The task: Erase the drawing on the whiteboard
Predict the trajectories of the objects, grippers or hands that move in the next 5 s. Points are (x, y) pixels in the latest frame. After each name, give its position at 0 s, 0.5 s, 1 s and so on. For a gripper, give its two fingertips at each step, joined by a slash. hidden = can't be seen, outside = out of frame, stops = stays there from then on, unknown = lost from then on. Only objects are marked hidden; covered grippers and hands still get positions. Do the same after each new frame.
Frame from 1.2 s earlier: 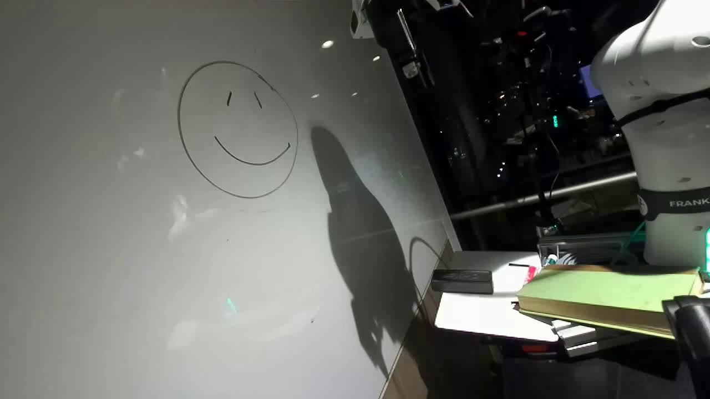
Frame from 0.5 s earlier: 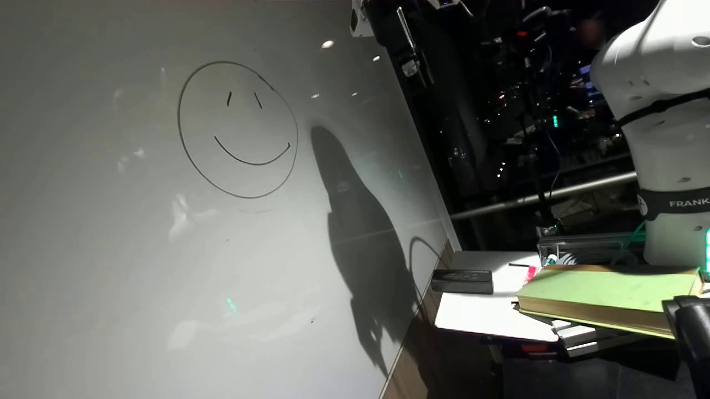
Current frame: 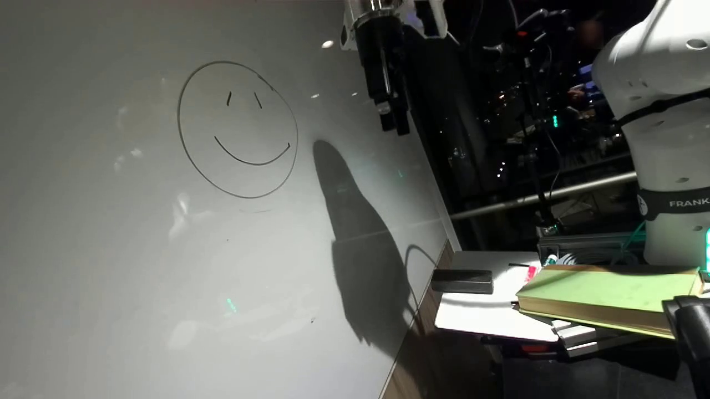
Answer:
black whiteboard eraser: (463, 282) (463, 282) (463, 282) (463, 282) (463, 282) (463, 282) (463, 282) (464, 279) (438, 266) (387, 237) (332, 201)
gripper: (405, 133)/(393, 130) (399, 178)/(392, 189) (435, 213)/(430, 229) (447, 245)/(441, 264) (443, 250)/(439, 270) (448, 257)/(447, 278) (454, 262)/(454, 284) (460, 271)/(460, 286) (450, 268)/(449, 282) (385, 232)/(380, 244) (333, 194)/(324, 203)

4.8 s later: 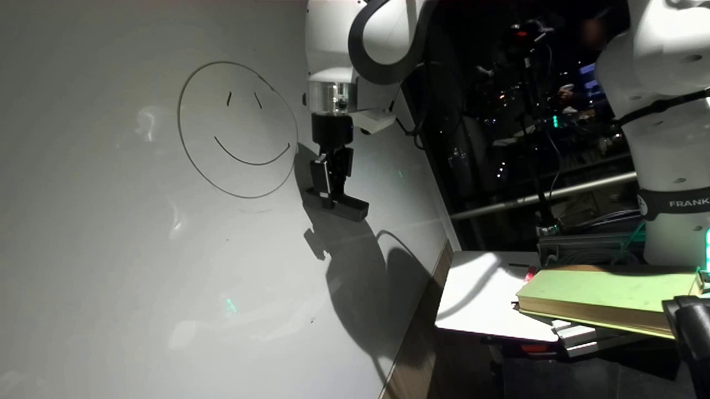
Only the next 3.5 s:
black whiteboard eraser: (336, 204) (327, 197) (313, 177) (302, 155) (295, 139) (288, 125) (293, 139) (301, 171)
gripper: (338, 199)/(328, 208) (329, 191)/(319, 200) (313, 171)/(301, 179) (306, 147)/(292, 154) (294, 113)/(277, 115) (293, 114)/(277, 115) (299, 128)/(283, 131) (307, 160)/(292, 166)

